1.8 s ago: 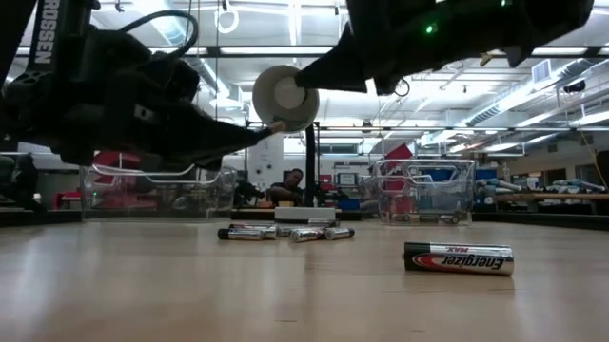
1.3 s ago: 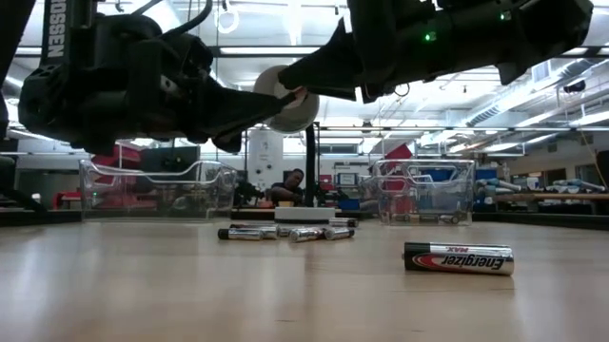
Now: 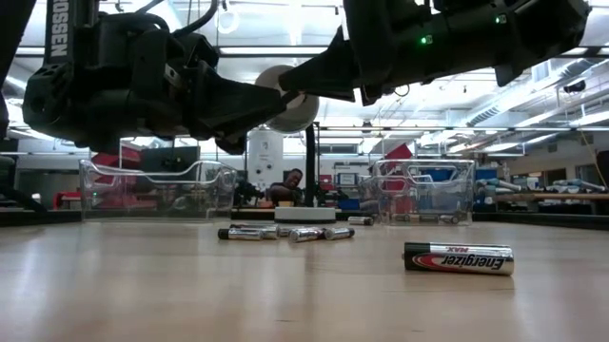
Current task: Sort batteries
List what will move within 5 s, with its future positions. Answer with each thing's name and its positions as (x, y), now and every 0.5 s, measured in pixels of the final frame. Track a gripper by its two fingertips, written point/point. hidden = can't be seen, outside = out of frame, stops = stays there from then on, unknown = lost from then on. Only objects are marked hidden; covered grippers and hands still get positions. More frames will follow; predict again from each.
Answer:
black and copper battery: (289, 97) (353, 103) (404, 129) (416, 164) (403, 193) (403, 218) stops
robot's left gripper: (285, 107)/(279, 98) (267, 143)/(263, 135) (248, 165)/(244, 158) (249, 166)/(245, 159) (246, 177)/(241, 171) (232, 202)/(224, 197) (244, 206)/(238, 208) (244, 214)/(238, 216) (240, 223)/(233, 225) stops
robot's right gripper: (282, 85)/(283, 86) (336, 73)/(338, 74) (412, 134)/(414, 134) (412, 164)/(415, 165) (399, 163)/(406, 164) (374, 138)/(380, 141) (369, 129)/(374, 132) stops

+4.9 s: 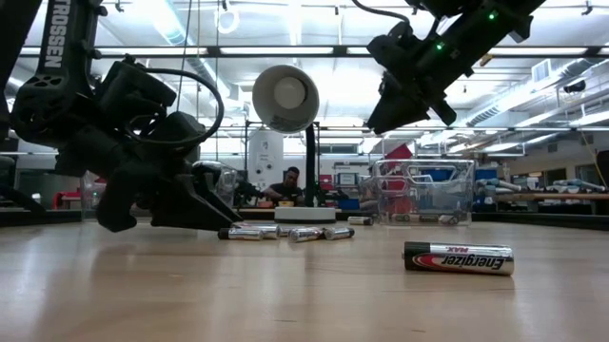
black and copper battery: (251, 227) (251, 227) (251, 227) (251, 227) (251, 227) (251, 227) (251, 227) (251, 227) (256, 215) (259, 189) (255, 117)
robot's left gripper: (240, 224)/(233, 229) (251, 216)/(245, 220) (249, 221)/(241, 225) (249, 220)/(241, 224) (248, 222)/(241, 226) (259, 220)/(253, 224) (254, 229)/(247, 234) (258, 238)/(251, 242) (255, 241)/(253, 242) (246, 199)/(245, 199) (253, 121)/(251, 120)
robot's right gripper: (369, 127)/(374, 131) (369, 127)/(374, 130) (369, 127)/(374, 130) (369, 126)/(374, 130) (369, 126)/(374, 130) (369, 127)/(374, 130) (369, 126)/(374, 130) (369, 126)/(374, 130) (369, 126)/(374, 129) (363, 114)/(368, 119) (332, 58)/(334, 63)

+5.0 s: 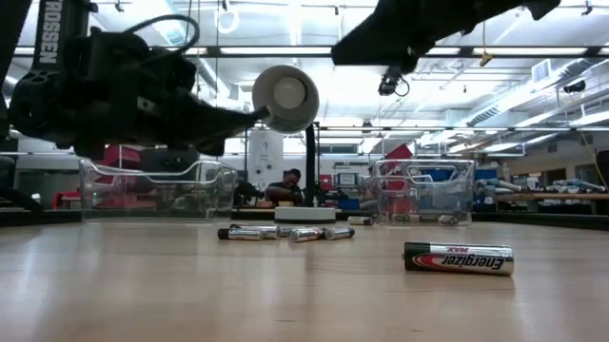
black and copper battery: (255, 117) (262, 75) (265, 59) (265, 60) (299, 55) (364, 84) (415, 137) (430, 160) (429, 184) (427, 219) (430, 219)
robot's left gripper: (253, 121)/(251, 120) (266, 66)/(263, 64) (272, 47)/(270, 45) (275, 57)/(268, 51) (281, 107)/(269, 96) (269, 160)/(256, 149) (270, 164)/(260, 154) (271, 164)/(261, 155) (271, 165)/(262, 156) (239, 205)/(220, 195) (247, 216)/(234, 220)
robot's right gripper: (332, 58)/(334, 63) (275, 36)/(283, 41) (260, 36)/(270, 42) (263, 39)/(266, 40) (282, 21)/(285, 23) (364, 53)/(367, 55) (420, 144)/(424, 145) (423, 155)/(427, 155) (420, 154)/(428, 155) (412, 143)/(422, 144) (395, 124)/(404, 126)

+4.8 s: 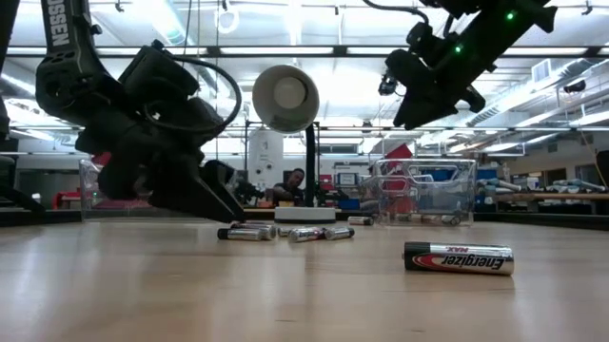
black and copper battery: (246, 227) (225, 226) (206, 224) (191, 223) (184, 222) stops
robot's left gripper: (246, 218)/(233, 219) (246, 222)/(237, 228) (222, 210)/(219, 204) (137, 227)/(137, 218) (155, 219)/(146, 225) (171, 203)/(168, 214) (166, 214)/(166, 225) (166, 214)/(168, 224) (164, 214)/(167, 223) (170, 213)/(173, 221) (170, 217)/(173, 223)
robot's right gripper: (396, 126)/(405, 128) (390, 118)/(399, 122) (389, 116)/(398, 120) (387, 115)/(396, 118) (390, 133)/(399, 137) stops

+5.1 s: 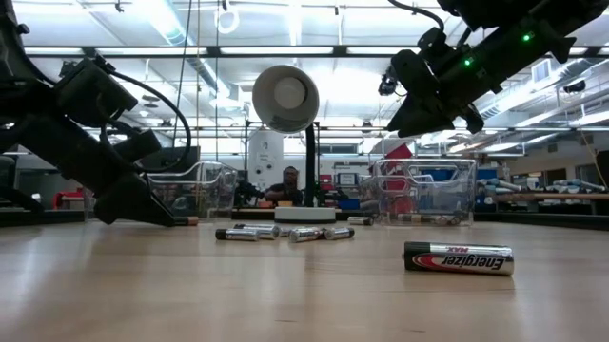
black and copper battery: (183, 221) (183, 221) (184, 221) (191, 221) (208, 222) (228, 222) (249, 223) (270, 223) (293, 224) (315, 224) (339, 224)
robot's left gripper: (170, 217)/(172, 224) (168, 219)/(170, 225) (167, 223)/(168, 225) (168, 229)/(168, 230) (175, 223)/(175, 223) (205, 185)/(205, 184) (214, 163)/(215, 161) (211, 147)/(212, 145) (208, 114)/(208, 112) (186, 29)/(186, 26) (184, 54)/(184, 52)
robot's right gripper: (389, 130)/(398, 134) (389, 130)/(398, 134) (389, 130)/(398, 134) (389, 130)/(398, 134) (384, 121)/(393, 126) (368, 81)/(374, 88) (367, 71)/(373, 77) (337, 32)/(343, 40) (297, 80)/(306, 85) (295, 153)/(301, 155) (319, 208)/(323, 206)

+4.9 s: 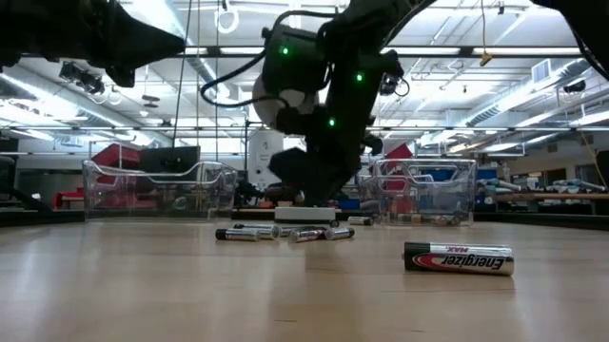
black and copper battery: (333, 224) (360, 224) (382, 224) (385, 224) (385, 224) (385, 224) (381, 224) (373, 224) (365, 224) (361, 221) (353, 202)
robot's left gripper: (184, 48)/(184, 45) (182, 75)/(181, 74) stops
robot's right gripper: (319, 203)/(322, 201) (319, 205)/(323, 203) (339, 210)/(349, 207) (364, 212)/(379, 206) (387, 198)/(401, 190) (381, 216)/(398, 210) (376, 228)/(393, 223) (360, 225)/(377, 221) (356, 230)/(372, 229) (360, 235)/(367, 234) (357, 224)/(359, 223)

